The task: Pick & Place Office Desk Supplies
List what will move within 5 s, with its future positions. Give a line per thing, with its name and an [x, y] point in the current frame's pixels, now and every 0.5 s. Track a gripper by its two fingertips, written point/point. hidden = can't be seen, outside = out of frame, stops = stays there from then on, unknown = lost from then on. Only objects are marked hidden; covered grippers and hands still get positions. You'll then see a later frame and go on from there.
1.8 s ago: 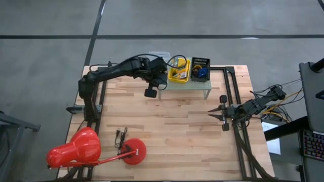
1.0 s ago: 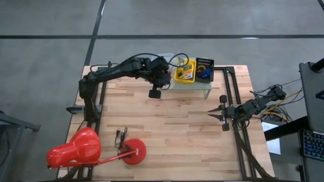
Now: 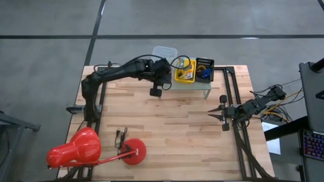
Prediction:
clear plastic bin with rubber bands: [163, 64] [164, 63] [165, 65] [165, 67] [166, 68] stops
robot's left gripper: [164, 82]/[164, 82] [167, 78]/[167, 79] [167, 80]/[167, 80] [167, 81]/[167, 81] [168, 79]/[168, 80] [169, 80]/[168, 81] [169, 78]/[168, 84] [168, 76]/[167, 82] [160, 76]/[161, 83] [147, 73]/[149, 79] [145, 71]/[147, 76]

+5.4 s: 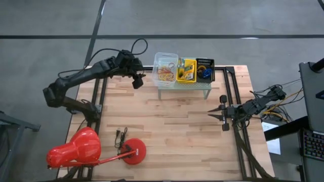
robot's left gripper: [144, 70]/[146, 76] [146, 65]/[148, 70] [151, 66]/[153, 71] [154, 69]/[156, 74] [149, 69]/[151, 73] [142, 66]/[144, 71] [152, 79]/[153, 82] [148, 90]/[148, 90] [133, 97]/[133, 97] [128, 100]/[128, 100] [127, 102]/[127, 102]

